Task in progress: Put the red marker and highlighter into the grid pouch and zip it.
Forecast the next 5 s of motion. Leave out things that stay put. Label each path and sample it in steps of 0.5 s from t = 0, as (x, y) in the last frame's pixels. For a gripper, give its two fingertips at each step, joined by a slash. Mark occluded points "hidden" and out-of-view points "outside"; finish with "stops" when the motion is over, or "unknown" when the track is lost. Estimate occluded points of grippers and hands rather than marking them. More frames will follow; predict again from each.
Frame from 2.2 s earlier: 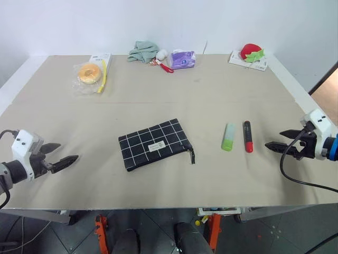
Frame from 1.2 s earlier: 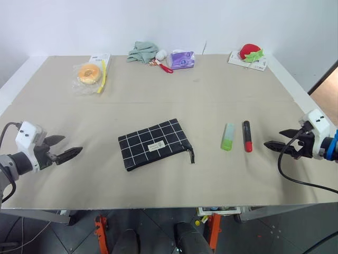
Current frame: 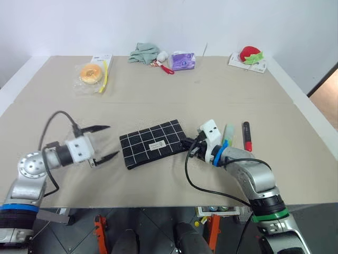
black grid pouch: (154, 144) (155, 144) (155, 144) (156, 142) (157, 140) (157, 138) (159, 136) (160, 137) (162, 139) (164, 137) (165, 136)
red and black marker: (247, 138) (247, 138) (247, 138) (247, 138) (247, 138) hidden (253, 141) (254, 141) stops
green highlighter: (228, 138) (228, 138) (229, 138) (229, 139) (229, 139) hidden (234, 140) stops
left gripper: (110, 126)/(119, 151) (126, 135)/(129, 159) (137, 138)/(135, 160) (144, 144)/(142, 157) (145, 149)/(145, 152) (147, 147)/(147, 150) (149, 146)/(149, 149) (151, 145)/(151, 148) (154, 145)/(154, 148) (157, 144)/(157, 147) (158, 144)/(158, 147)
right gripper: (183, 139)/(180, 141) (182, 138)/(180, 141) (183, 140)/(180, 142) (183, 141)/(180, 143) (190, 134)/(186, 137) (199, 131)/(192, 135) (195, 143)/(189, 147) (183, 147)/(181, 149) (158, 151)/(156, 153) (167, 141)/(159, 148) (240, 125)/(224, 125)

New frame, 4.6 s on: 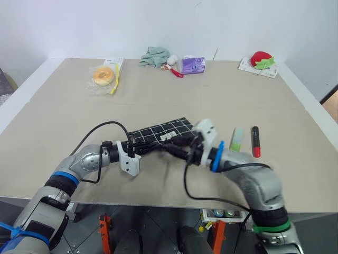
black grid pouch: (165, 136) (165, 136) (166, 136) (167, 136) (168, 136) (175, 137) (178, 138) (178, 137) (180, 136) stops
red and black marker: (256, 142) (256, 142) (257, 141) (258, 141) (264, 122) (236, 134) (220, 142) (223, 145) (213, 142) hidden hidden
left gripper: (158, 144)/(158, 147) (158, 144)/(158, 147) (159, 144)/(159, 147) (160, 144)/(160, 147) (161, 144)/(161, 147) (166, 144)/(166, 147) (169, 143)/(169, 146) (169, 143)/(169, 146) (170, 143)/(170, 146) (176, 144)/(176, 146) (174, 141)/(174, 144)
right gripper: (170, 139)/(161, 147) (257, 122)/(240, 120) (259, 129)/(246, 128) (260, 137)/(251, 137) (267, 128)/(261, 130) (241, 135)/(238, 140) (227, 140)/(226, 148) (231, 142)/(230, 151) (218, 139)/(217, 148) (194, 138)/(194, 146) (221, 122)/(213, 126)

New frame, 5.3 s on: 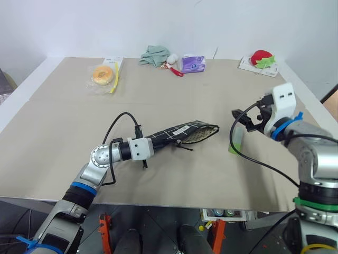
black grid pouch: (181, 134) (182, 135) (182, 135) (182, 135) (183, 133) (184, 133) (186, 135) (189, 129) (188, 133) (188, 133) (187, 137)
green highlighter: (236, 141) (236, 141) (234, 141) (231, 137) (228, 131) (211, 137) (202, 138) (197, 134) (198, 136) (194, 136) hidden
left gripper: (171, 139)/(171, 142) (171, 140)/(171, 143) (172, 141)/(172, 143) (172, 140)/(172, 142) (173, 138)/(173, 140) (174, 138)/(174, 141) (175, 139)/(175, 142) (176, 137)/(176, 139) (177, 136)/(177, 139) (177, 136)/(177, 139) (174, 136)/(177, 147)
right gripper: (246, 110)/(232, 111) (246, 131)/(230, 133) (239, 144)/(227, 146) (236, 138)/(229, 144) (235, 129)/(229, 140) (218, 132)/(214, 143) (192, 133)/(190, 144) (198, 117)/(194, 143) (192, 126)/(187, 148) (186, 140)/(185, 143) (209, 129)/(203, 137)

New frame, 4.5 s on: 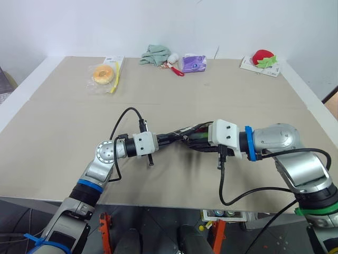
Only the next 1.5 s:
black grid pouch: (188, 133) (187, 137) (186, 141) (185, 144)
left gripper: (177, 136)/(177, 139) (174, 136)/(177, 147) (172, 136)/(177, 155) (169, 133)/(174, 158)
right gripper: (186, 140)/(185, 143) (209, 129)/(203, 137) (232, 117)/(222, 131) (252, 110)/(237, 128)

